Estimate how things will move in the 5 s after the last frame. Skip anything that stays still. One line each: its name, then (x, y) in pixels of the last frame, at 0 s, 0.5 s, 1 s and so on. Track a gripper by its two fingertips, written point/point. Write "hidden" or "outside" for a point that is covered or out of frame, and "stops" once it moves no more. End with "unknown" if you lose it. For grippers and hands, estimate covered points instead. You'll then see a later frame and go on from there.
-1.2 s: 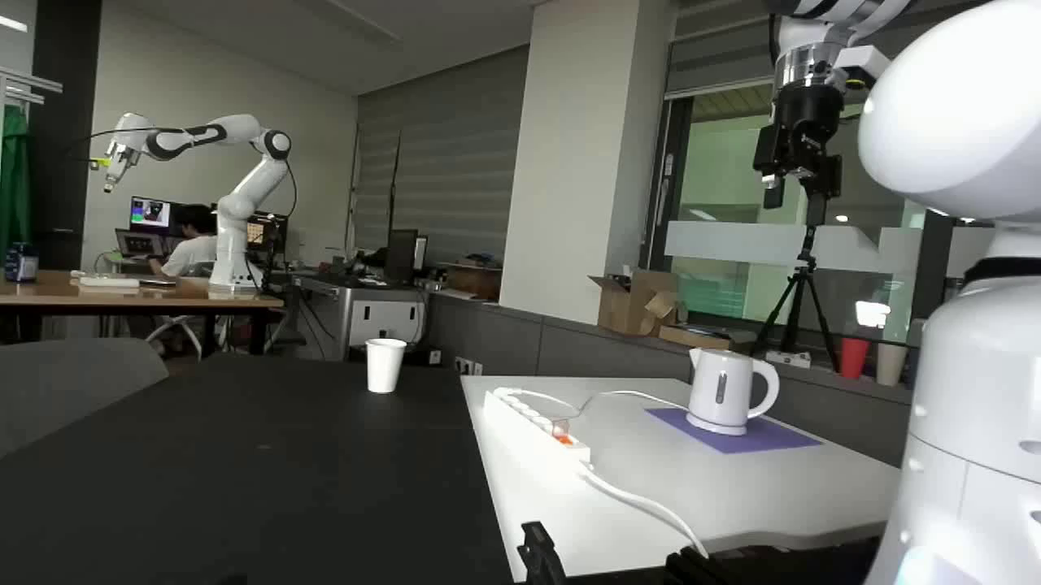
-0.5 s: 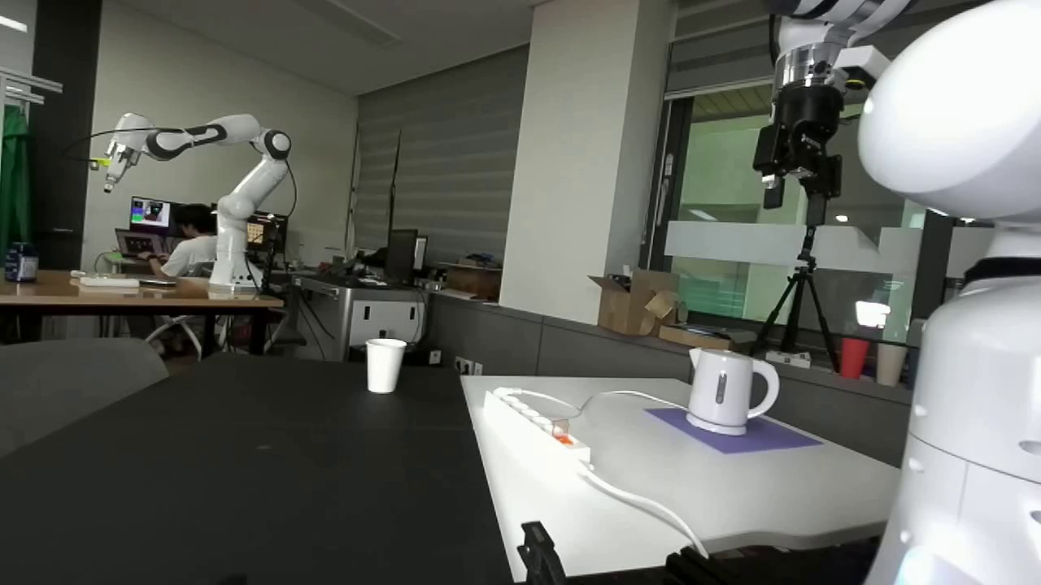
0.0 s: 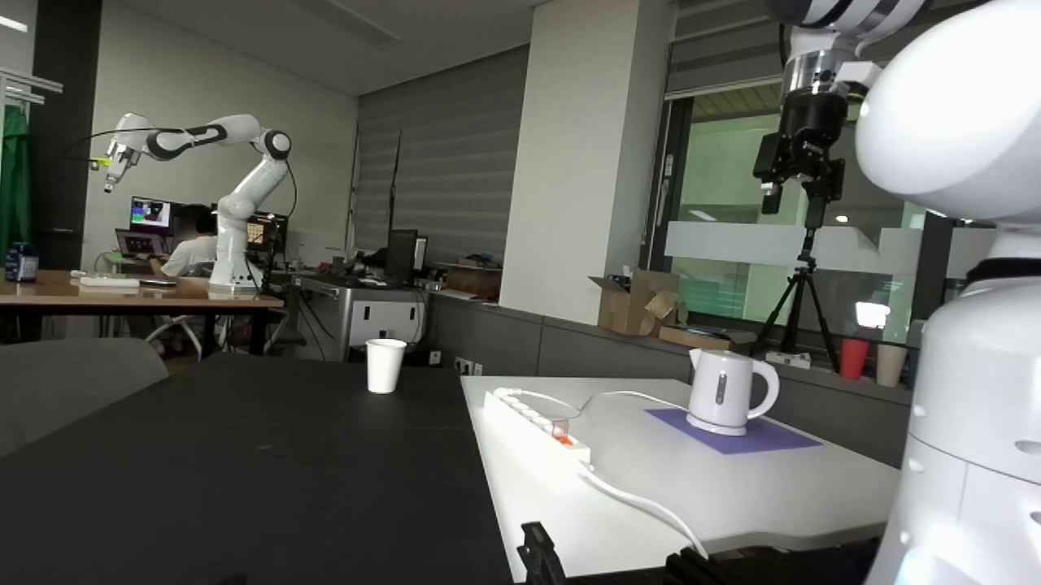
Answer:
gripper: (811, 228)/(772, 215) (850, 242)/(805, 237) (876, 260)/(828, 260) (882, 266)/(834, 268) (882, 266)/(834, 268) (878, 268)/(831, 269) (849, 281)/(805, 275) (823, 328)/(800, 323) (792, 357)/(791, 357) stops

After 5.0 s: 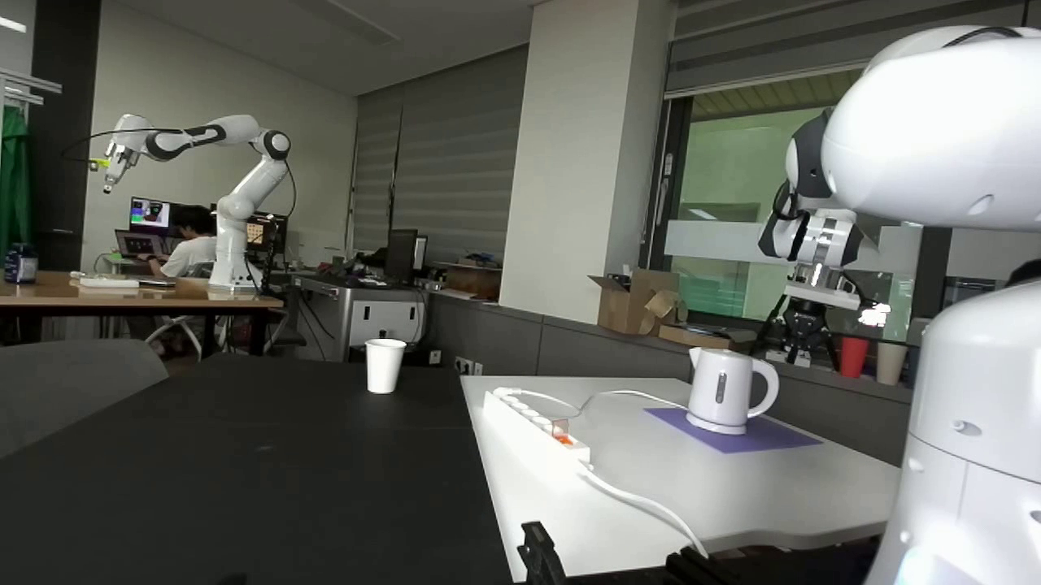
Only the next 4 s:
gripper: (790, 363)/(790, 363) (789, 369)/(789, 369) (782, 368)/(782, 368) (777, 366)/(777, 366) (775, 366)/(775, 366) (778, 369)/(778, 369) (781, 373)/(781, 373) (767, 349)/(766, 349) (764, 336)/(759, 334)

